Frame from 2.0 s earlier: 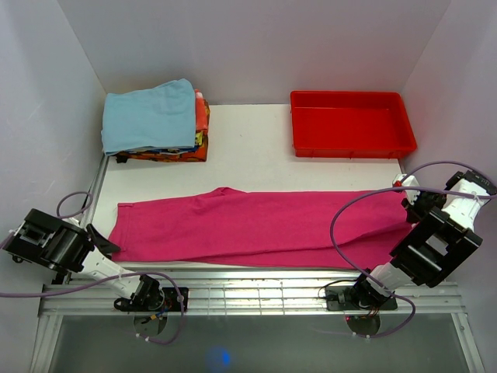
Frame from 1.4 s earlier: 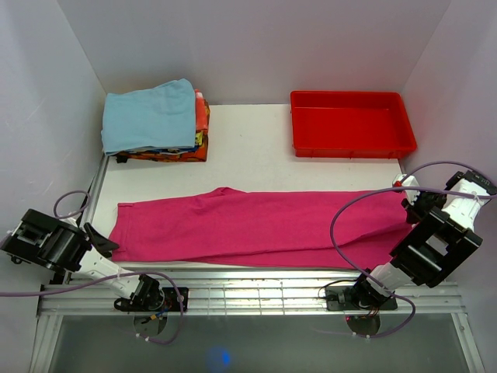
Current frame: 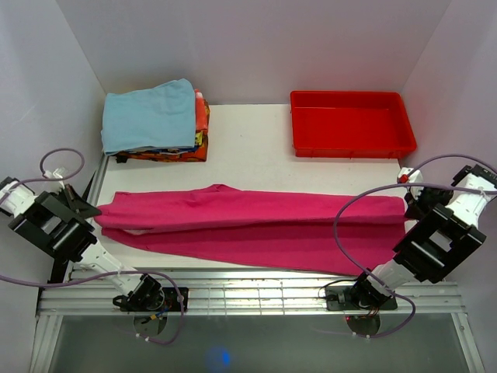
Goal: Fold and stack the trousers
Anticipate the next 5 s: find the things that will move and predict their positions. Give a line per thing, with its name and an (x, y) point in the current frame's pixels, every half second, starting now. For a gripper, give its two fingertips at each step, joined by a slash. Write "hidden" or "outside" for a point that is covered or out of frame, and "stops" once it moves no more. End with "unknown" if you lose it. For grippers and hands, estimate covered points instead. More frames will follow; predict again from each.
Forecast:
pink trousers: (266, 228) (264, 228) (266, 228) (266, 228) (266, 228) (263, 227) (260, 227) (260, 228) (262, 229) (263, 229) (264, 217)
robot's left gripper: (100, 211)/(100, 211) (97, 206)/(97, 206) (107, 244)/(114, 239) (115, 250)/(123, 239) (118, 242)/(118, 241) (106, 182)/(107, 182) (118, 225)/(118, 224) (105, 215)/(105, 215) (113, 235)/(113, 235) (118, 236)/(118, 235) (121, 235)/(121, 234)
robot's right gripper: (406, 215)/(406, 215) (392, 242)/(392, 241) (404, 232)/(404, 232) (405, 232)/(405, 232) (406, 231)/(406, 231) (408, 218)/(408, 218) (382, 262)/(382, 261) (397, 245)/(397, 245) (396, 259)/(396, 258) (397, 252)/(397, 251) (396, 216)/(396, 216)

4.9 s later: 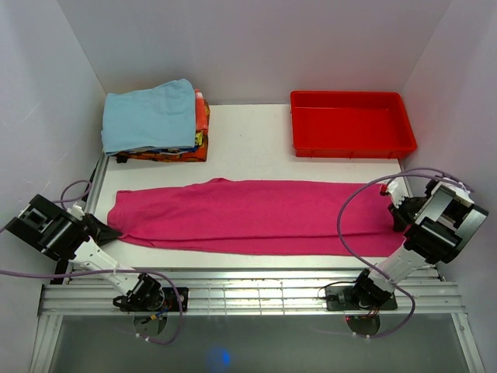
pink trousers: (263, 218) (265, 216) (266, 223) (264, 222) (264, 221) (264, 221) (264, 221) (264, 221) (264, 221) (261, 222) (252, 226)
robot's left gripper: (121, 235)/(121, 234) (122, 235)/(122, 233) (122, 235)/(122, 233) (110, 230)/(120, 216) (164, 178)/(175, 192) (222, 236)/(223, 244) (220, 236)/(221, 245) (222, 239)/(222, 239) (221, 237)/(221, 237) (214, 215)/(214, 215) (205, 247)/(205, 247)
robot's right gripper: (395, 229)/(395, 229) (409, 213)/(409, 212) (400, 250)/(400, 250) (399, 242)/(399, 242) (405, 216)/(411, 207) (393, 242)/(397, 231) (397, 241)/(400, 230) (406, 237)/(408, 229) (410, 227)/(411, 226) (420, 210)/(420, 210) (401, 252)/(401, 252)

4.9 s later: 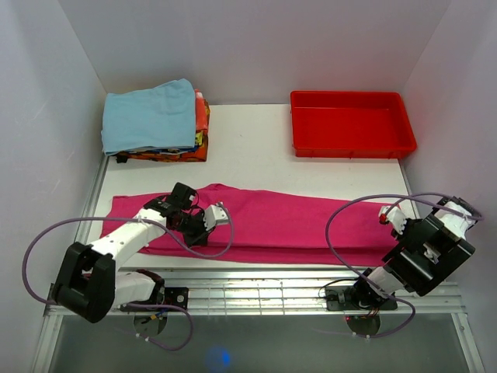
pink trousers: (252, 226) (251, 227) (251, 227) (260, 226) (274, 223) stops
robot's left gripper: (206, 243)/(206, 243) (205, 243)/(207, 251) (207, 222)/(214, 238) (188, 213)/(201, 220) (170, 212)/(181, 220) (169, 213)/(180, 215) (167, 214)/(180, 215) (167, 216)/(180, 217) (166, 216)/(178, 215) (151, 202)/(164, 201) (120, 233)/(131, 229)
robot's right gripper: (404, 249)/(404, 248) (400, 257)/(402, 251) (423, 229)/(431, 216) (387, 253)/(396, 243) (390, 226)/(397, 218) (281, 217)/(282, 206) (241, 256)/(239, 247) (234, 246)/(233, 242) (233, 247)/(233, 247) (232, 259)/(232, 259) (231, 259)/(230, 258)

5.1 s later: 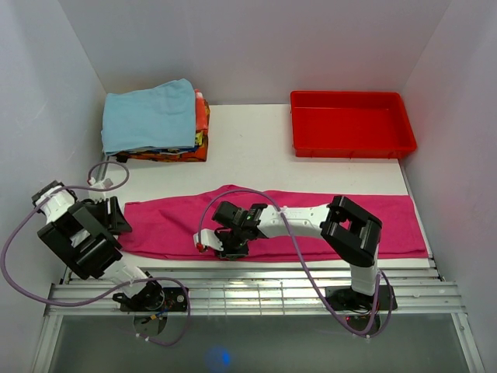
pink trousers: (272, 226) (272, 226) (272, 226) (272, 226) (272, 226) (272, 226) (270, 226) (268, 226) (267, 226) (265, 221) (259, 214)
robot's left gripper: (121, 232)/(132, 229) (161, 180)/(170, 186) (192, 185)/(200, 189) (205, 206)/(211, 215) (227, 242)/(227, 247) (228, 246)/(228, 246) (227, 248)/(227, 248) (222, 247)/(221, 258) (186, 209)/(197, 219) (166, 225)/(177, 225) (147, 205)/(158, 203)
robot's right gripper: (231, 260)/(230, 257) (239, 185)/(243, 174) (235, 179)/(239, 176) (221, 195)/(227, 191) (216, 194)/(224, 191) (220, 188)/(220, 188) (219, 182)/(219, 182) (217, 175)/(223, 174) (259, 161)/(272, 146) (317, 233)/(330, 219) (319, 202)/(330, 191)

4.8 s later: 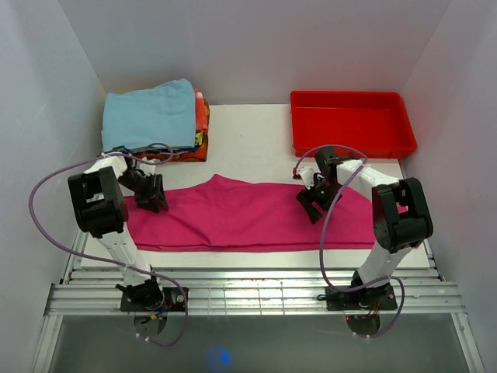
pink trousers: (262, 217) (253, 210) stops
robot's left gripper: (158, 211)/(167, 209) (144, 206)/(156, 206) (144, 206)/(156, 205) (138, 199)/(151, 198) (126, 200)/(140, 198) (118, 213)/(124, 211) (105, 198)/(113, 196) (128, 230)/(130, 228) stops
robot's right gripper: (313, 222)/(326, 210) (360, 194)/(370, 185) (389, 216)/(393, 207) (396, 227)/(398, 218) (393, 229)/(394, 224) (394, 226)/(394, 226) (395, 224)/(395, 224) (396, 225)/(396, 225) (401, 229)/(402, 223) (393, 229)/(393, 220) (393, 225)/(393, 224)

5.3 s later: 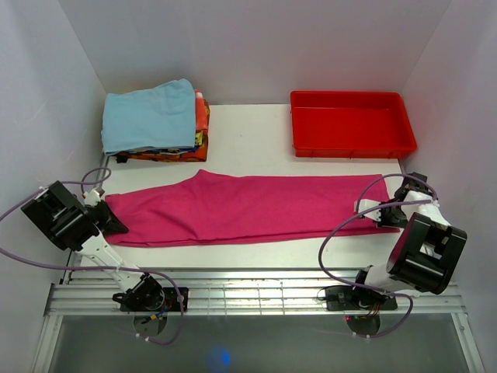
robot's left gripper: (126, 231)/(127, 230) (126, 231)/(126, 231) (116, 217)/(125, 211) (202, 221)/(203, 225) (208, 239)/(209, 246) (212, 237)/(213, 244) (212, 244)/(212, 244) (210, 236)/(210, 236) (204, 241)/(204, 241) (192, 203)/(202, 223) (136, 222)/(152, 218)
robot's right gripper: (395, 224)/(395, 223) (399, 232)/(399, 231) (400, 229)/(400, 228) (400, 231)/(400, 230) (400, 231)/(400, 230) (400, 232)/(400, 231) (400, 232)/(400, 232) (405, 225)/(405, 224) (397, 246)/(397, 244) (407, 217)/(413, 192) (361, 234)/(374, 224)

